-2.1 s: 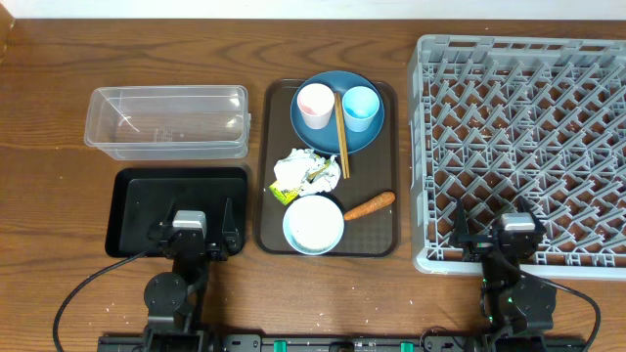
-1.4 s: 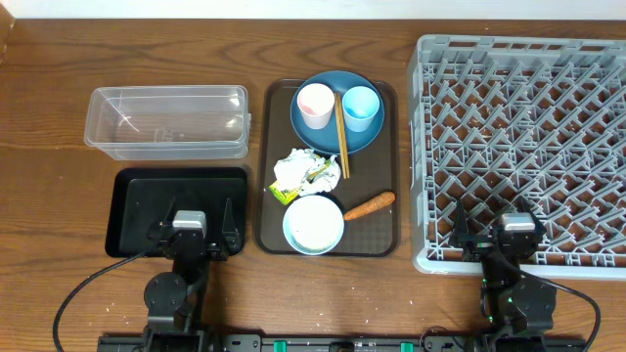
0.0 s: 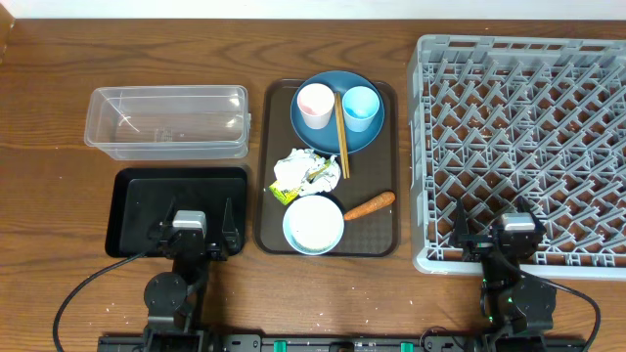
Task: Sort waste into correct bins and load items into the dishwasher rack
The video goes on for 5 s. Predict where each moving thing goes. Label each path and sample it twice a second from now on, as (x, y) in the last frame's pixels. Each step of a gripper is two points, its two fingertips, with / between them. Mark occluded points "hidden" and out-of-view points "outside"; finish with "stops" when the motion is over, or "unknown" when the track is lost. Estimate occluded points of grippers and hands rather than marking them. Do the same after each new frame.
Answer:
robot's left gripper: (177, 199)/(228, 201) (178, 199)/(228, 201) (178, 199)/(228, 201) (203, 206)/(234, 196) (227, 200)/(252, 200) (209, 189)/(254, 177) (249, 193)/(279, 185) (320, 200)/(344, 211) (361, 211)/(378, 229) (378, 207)/(390, 228) (364, 202)/(376, 220)

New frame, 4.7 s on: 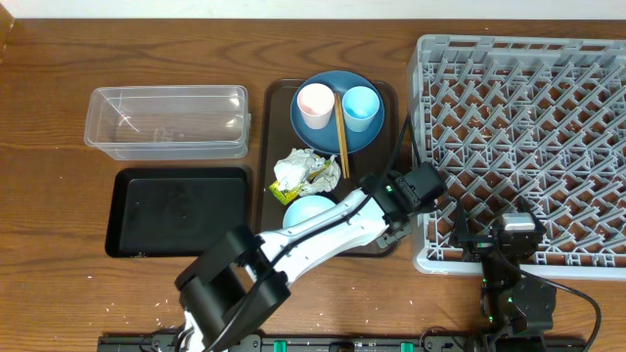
orange carrot: hidden (369, 210) (370, 211) (372, 213) (373, 215) (374, 216) (374, 217) hidden hidden (196, 184) (203, 206)
robot's left gripper: (375, 208)/(387, 228) (359, 199)/(372, 216) (363, 203)/(377, 220) (361, 207)/(376, 222) (360, 208)/(376, 224) (364, 212)/(379, 226) (370, 220)/(379, 227) (378, 212)/(383, 217) (310, 161)/(318, 165) (195, 180)/(203, 179) (201, 208)/(209, 207)

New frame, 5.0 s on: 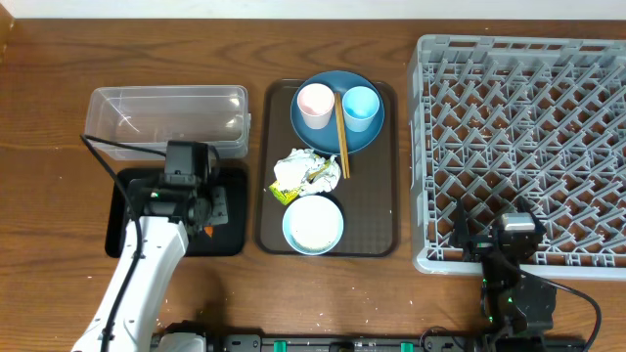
orange carrot: (203, 206) (207, 214) (215, 216) (219, 218) stops
robot's left gripper: (201, 208)/(209, 207) (204, 216)/(212, 216) (212, 219)/(221, 218) (213, 219)/(226, 217) (213, 219)/(227, 217) (235, 198)/(271, 197) (291, 208)/(296, 208) (321, 213)/(323, 213) (300, 188)/(305, 188) (296, 165)/(317, 169) (296, 157)/(316, 161)

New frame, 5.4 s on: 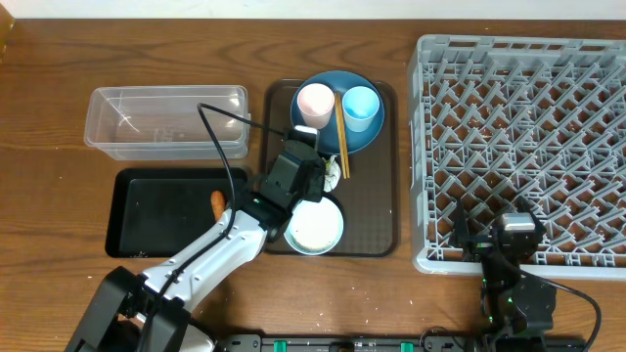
yellow-green snack wrapper: (298, 183) (298, 183) hidden hidden hidden hidden hidden hidden (212, 122) stops
robot's left gripper: (299, 161)/(319, 165) (307, 167)/(327, 172) (305, 167)/(319, 169) (306, 167)/(316, 169) (310, 163)/(311, 163) (290, 134)/(291, 134) (210, 110)/(211, 110) (208, 112)/(209, 112) (197, 118)/(226, 111) (202, 119)/(203, 119) (217, 143)/(218, 142)

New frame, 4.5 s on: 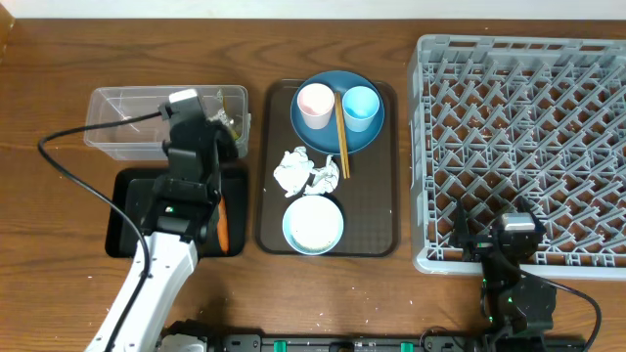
yellow-green snack wrapper: (214, 122) (214, 122) (214, 122) (207, 123) (195, 127) (191, 129) stops
large crumpled white napkin: (293, 171) (293, 171) (293, 171) (293, 171) (293, 171) (293, 171) (293, 171) (293, 171) (294, 171) (293, 151) (251, 109)
robot's left gripper: (202, 119)/(203, 119) (217, 143)/(218, 142) (224, 145)/(226, 144) (204, 144)/(209, 142) (201, 143)/(217, 136) (266, 152)/(282, 150) (285, 168)/(306, 167) (274, 169)/(300, 167) (282, 171)/(292, 170) (286, 153)/(287, 153) (234, 112)/(235, 112)

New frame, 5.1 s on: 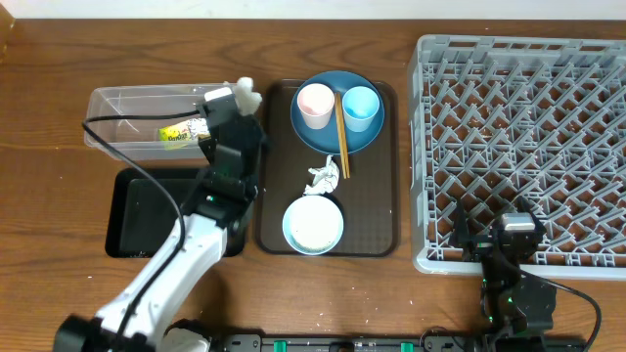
large crumpled white napkin: (241, 101) (208, 113) (209, 117) (209, 127) stops
small crumpled white napkin: (323, 177) (323, 177) (323, 177) (323, 177) (323, 177) (323, 177) (323, 177) (321, 174) (317, 168) (292, 157) (233, 138)
robot's left gripper: (227, 110)/(228, 110) (190, 117)/(191, 116) (192, 122)/(203, 117) (177, 123)/(215, 108) (241, 130)/(285, 129) (280, 178)/(321, 185) (289, 191)/(328, 198) (300, 188)/(325, 192) (310, 184)/(311, 185) (291, 146)/(293, 147) (194, 102)/(196, 102)

